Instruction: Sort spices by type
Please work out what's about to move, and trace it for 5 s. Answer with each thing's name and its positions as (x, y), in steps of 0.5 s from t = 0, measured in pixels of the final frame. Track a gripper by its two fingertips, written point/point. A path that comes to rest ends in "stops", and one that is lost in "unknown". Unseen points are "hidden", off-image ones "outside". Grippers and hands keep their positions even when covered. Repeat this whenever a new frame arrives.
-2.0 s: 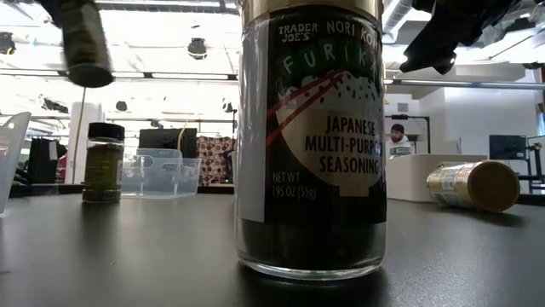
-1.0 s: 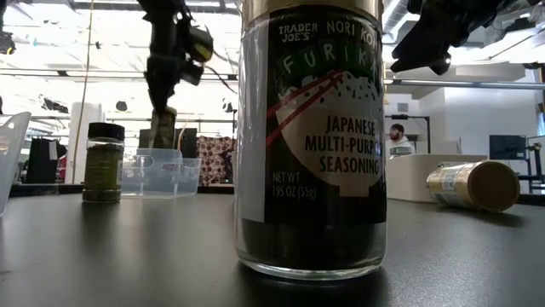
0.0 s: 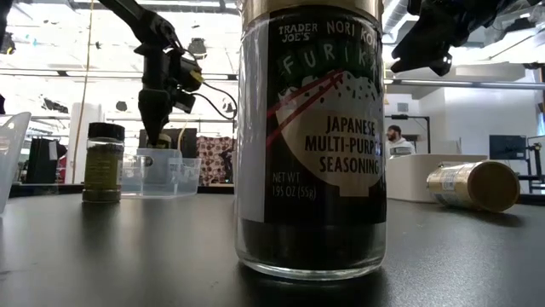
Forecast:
robot's left gripper: (150, 142)/(149, 139) (151, 142)/(150, 141) (150, 143)/(151, 141) (136, 154)/(138, 154) (136, 154)/(137, 154) (136, 154)/(138, 154) (135, 154)/(137, 154) (134, 153)/(137, 153) (133, 132)/(137, 132) (140, 100)/(149, 96) (162, 77)/(175, 66)

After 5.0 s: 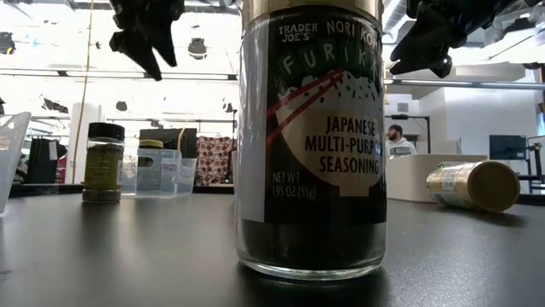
spice jar with gold lid and pale label: (471, 185) (471, 185) (471, 185) (471, 185) (471, 185) (471, 185) (471, 185) (471, 185) (471, 185) (470, 182) (466, 166)
robot's left gripper: (162, 77)/(175, 66) (164, 75)/(167, 63) (195, 67)/(192, 49) (180, 74)/(173, 54) (168, 58)/(161, 38) (161, 73)/(153, 56) stops
robot's right gripper: (390, 60)/(391, 73) (401, 74)/(401, 83) (418, 68)/(419, 72) (436, 74)/(436, 75) (482, 79)/(483, 79) (498, 104)/(514, 104) (493, 153)/(535, 146) (478, 146)/(520, 142) (468, 147)/(511, 143) (457, 156)/(507, 156) (455, 191)/(510, 193)

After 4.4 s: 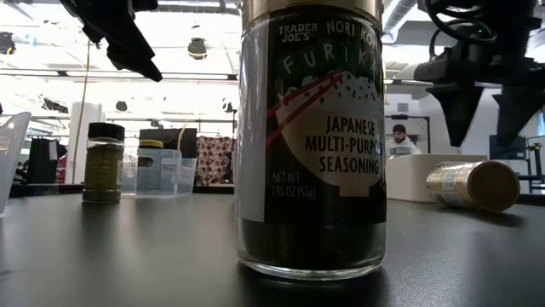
spice jar with gold lid and pale label: (471, 185) (467, 169) (463, 153) (459, 136) (427, 100) (396, 64) (412, 44) (426, 46) (380, 40) hidden hidden
robot's left gripper: (160, 76)/(154, 58) (161, 76)/(153, 58) (161, 76)/(155, 58) (161, 76)/(159, 57) (190, 47)/(182, 27) (241, 22)/(236, 5) (291, 33)/(291, 15) (253, 25)/(252, 7) (237, 26)/(233, 11) (262, 2)/(261, 21) outside/(281, 15)
robot's right gripper: (457, 148)/(505, 147) (457, 184)/(512, 185) (469, 201)/(509, 200) (458, 145)/(492, 152) (415, 27)/(429, 55) (396, 40)/(396, 62) (403, 39)/(401, 64) (447, 37)/(450, 63) (403, 27)/(409, 62) outside/(324, 28) outside/(311, 6)

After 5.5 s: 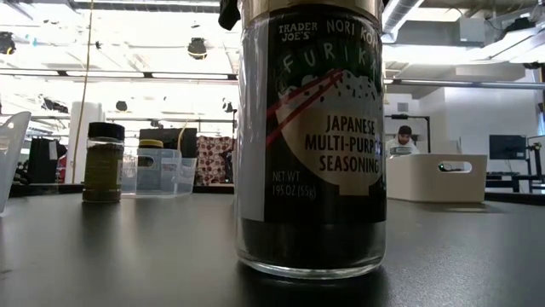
robot's left gripper: outside/(285, 18) outside/(288, 14) outside/(289, 17) outside/(290, 15) outside/(290, 16) outside/(291, 14) outside/(292, 15) outside/(293, 15) (286, 9)/(294, 18) (294, 25)/(307, 7) (302, 14)/outside
robot's right gripper: outside outside outside outside outside outside/(313, 2) outside/(314, 2) outside/(310, 20) outside/(344, 21) (398, 28)/(413, 53) (399, 49)/(406, 71)

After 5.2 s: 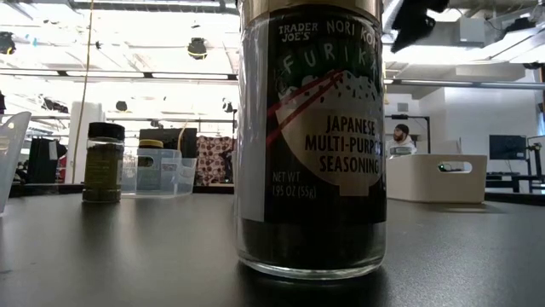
robot's left gripper: (301, 16)/outside (301, 18)/outside (301, 19)/outside (302, 18)/outside (302, 17)/outside (299, 22)/outside (298, 23)/outside (259, 37)/(264, 12) (205, 46)/(202, 24) (185, 57)/(180, 38) (184, 58)/(181, 38)
robot's right gripper: (392, 32)/(391, 54) outside outside outside outside outside outside/(329, 16) (347, 51)/(342, 67) (281, 93)/(285, 102) (279, 144)/(286, 149) (290, 154)/(294, 156)

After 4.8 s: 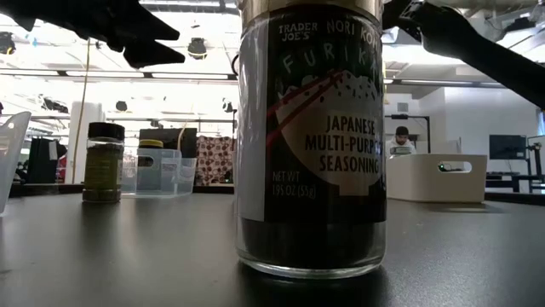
robot's left gripper: (185, 58)/(180, 38) (184, 59)/(181, 36) (184, 59)/(180, 37) (183, 62)/(179, 40) (183, 62)/(179, 40) (183, 62)/(179, 40) (183, 62)/(179, 40) (183, 62)/(179, 40) (179, 70)/(175, 50) (177, 75)/(177, 53) (176, 74)/(179, 55)
robot's right gripper: (281, 144)/(287, 149) (285, 155)/(288, 157) (286, 156)/(289, 158) (286, 155)/(289, 157) (290, 155)/(292, 157) (289, 155)/(291, 157) (289, 155)/(291, 157) (292, 148)/(295, 151) (304, 100)/(314, 109) (330, 51)/(337, 68) (382, 64)/(390, 82)

